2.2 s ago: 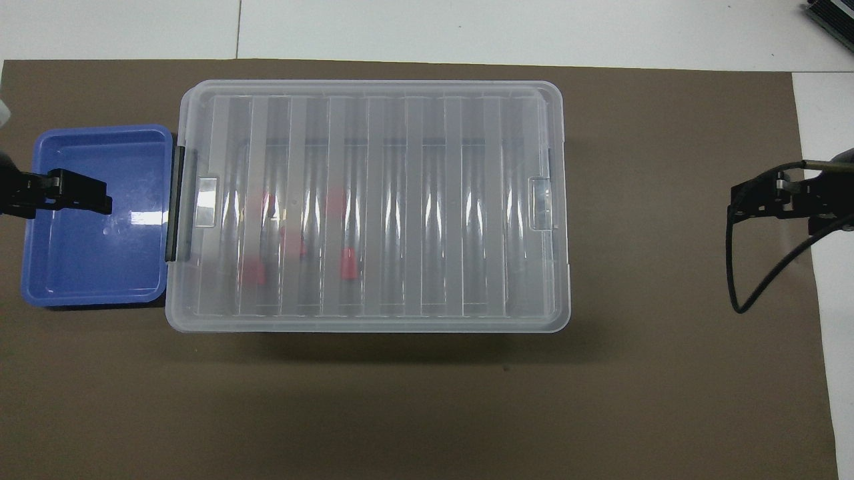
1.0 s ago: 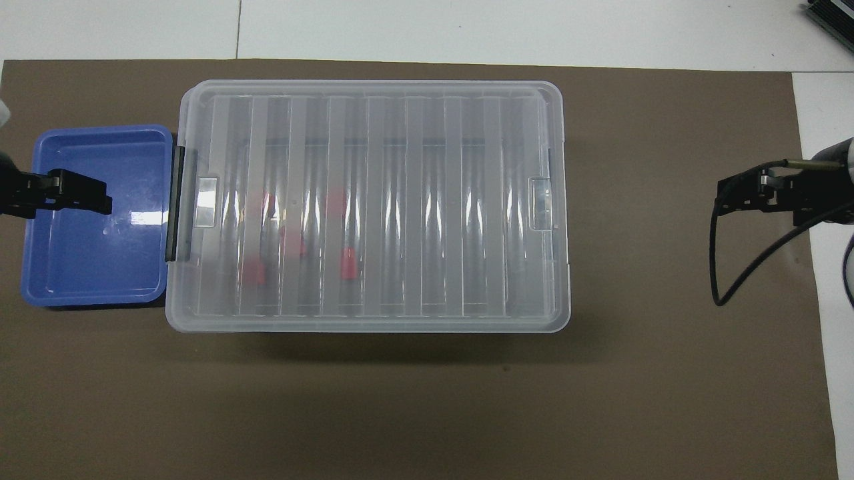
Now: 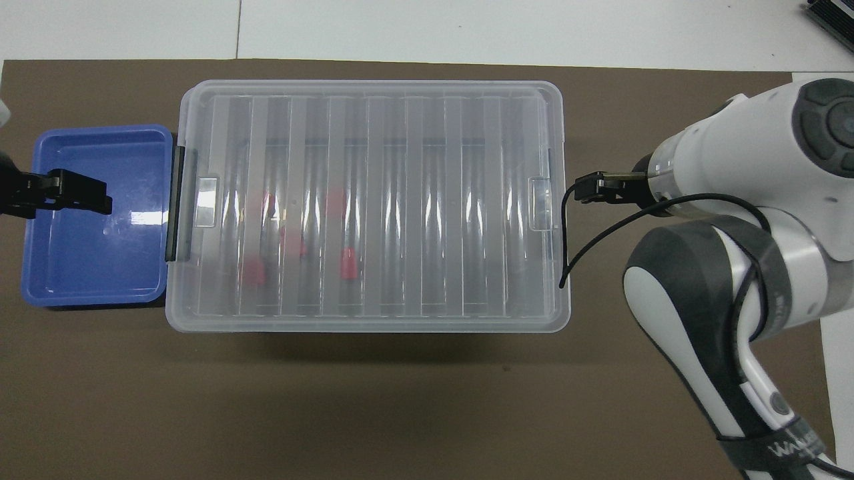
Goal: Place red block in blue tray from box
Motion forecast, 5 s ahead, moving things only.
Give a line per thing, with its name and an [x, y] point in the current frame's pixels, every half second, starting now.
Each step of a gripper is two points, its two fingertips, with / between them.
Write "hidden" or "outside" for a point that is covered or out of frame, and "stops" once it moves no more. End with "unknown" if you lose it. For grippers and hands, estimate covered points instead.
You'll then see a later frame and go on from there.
clear plastic box lid: [371, 204] [371, 204] [381, 204] [415, 204] [450, 204] [479, 204] [501, 204] [511, 205] stops
robot's left gripper: [103, 204]/[31, 209] [103, 204]/[31, 209] [103, 204]/[31, 209] [103, 204]/[31, 209] [103, 204]/[31, 209] [103, 204]/[31, 209] [104, 205]/[32, 210] [106, 204]/[33, 211] [166, 182]/[100, 206] [254, 173]/[200, 196] [293, 201]/[249, 223]
robot's right gripper: [620, 200]/[561, 195] [595, 207]/[541, 200] [608, 213]/[556, 207] [656, 207]/[601, 210] [699, 201]/[646, 213] [710, 199]/[658, 214] [729, 198]/[678, 216] [735, 198]/[685, 216] [742, 195]/[689, 213] [740, 205]/[676, 207] [782, 197]/[709, 191]

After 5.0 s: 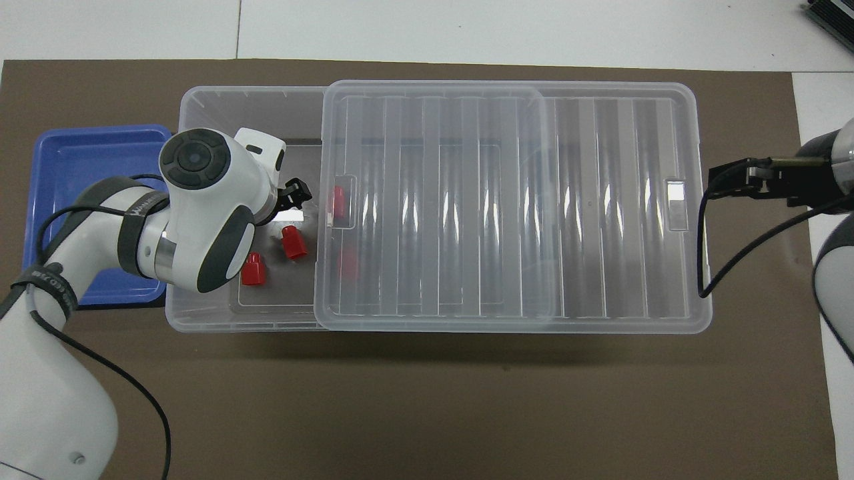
red block: [294, 243] [294, 243] [294, 243] [277, 239] [227, 225] [128, 209] [82, 212] [104, 220] [120, 224] stops
robot's left gripper: [294, 202]/[249, 223] [307, 228]/[264, 247] [306, 240]/[268, 255] [292, 244]/[277, 250] [240, 219]/[219, 227] [127, 207]/[103, 211] [74, 215]/[53, 216] [121, 228]/[102, 227] [127, 229]/[109, 228] stops
robot's right gripper: [782, 197]/[709, 191] [796, 208]/[721, 200] [794, 214]/[719, 206] [794, 214]/[719, 206] [794, 214]/[719, 206] [794, 214]/[720, 206] [794, 210]/[721, 202] [760, 185]/[736, 182] [750, 181]/[749, 181] [719, 182]/[718, 182] [706, 184]/[705, 184]

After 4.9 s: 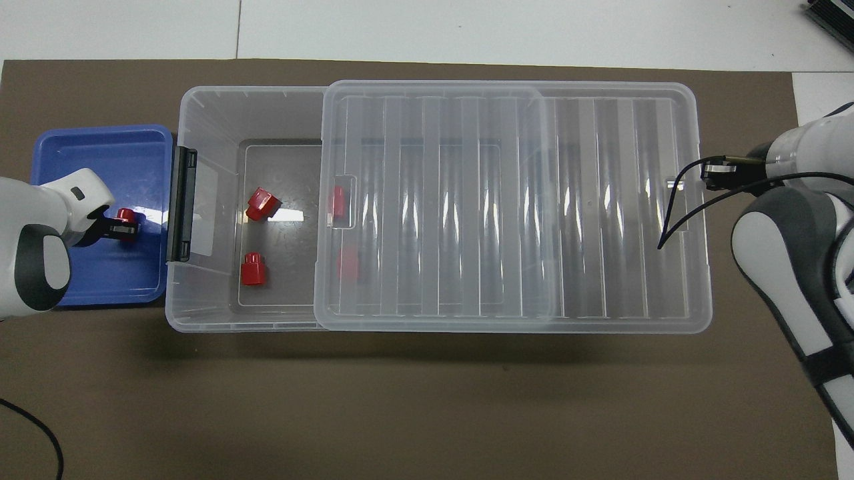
clear plastic box lid: [512, 205] [493, 205] [448, 205] [414, 205] [385, 205] [373, 204] stops
robot's left gripper: [133, 230]/[115, 228] [133, 229]/[114, 227] [145, 232]/[103, 228] [106, 217]/[53, 213] [25, 201]/outside [55, 217]/outside [102, 220]/[25, 225] [98, 225]/[23, 232] [98, 226]/[22, 233] [113, 231]/[38, 235] [127, 234]/[53, 236]
robot's right gripper: [712, 183]/[711, 183] [682, 191]/[681, 191] [643, 193]/[642, 193] [608, 199]/[608, 199] [584, 204]/[584, 204] [571, 208]/[571, 208] [568, 209]/[567, 209] [583, 210]/[582, 210] [657, 214]/[648, 213] [765, 211]/[700, 202] [803, 213]/[726, 203]

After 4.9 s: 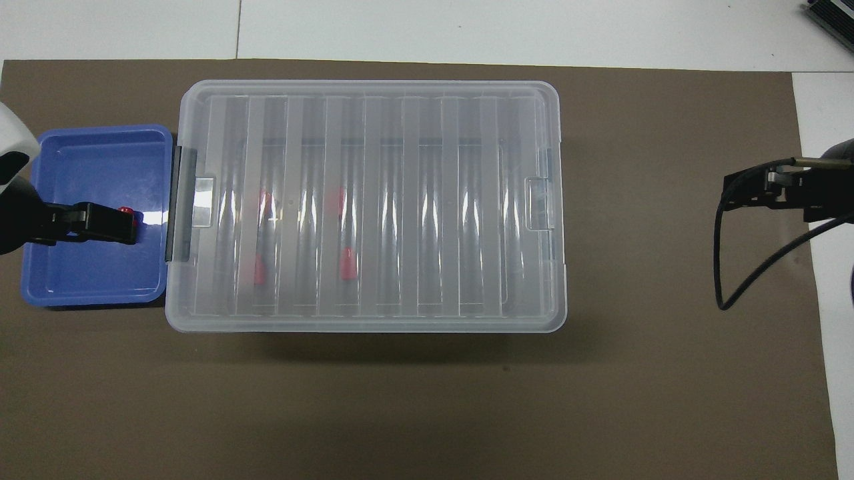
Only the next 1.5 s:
robot's left gripper: [128, 233]/[53, 236] [120, 231]/[45, 235] [113, 227]/[39, 233] [114, 223]/[40, 229]
robot's right gripper: [805, 212]/[728, 201] [792, 219]/[716, 209] [787, 221]/[712, 211] [784, 223]/[710, 213]

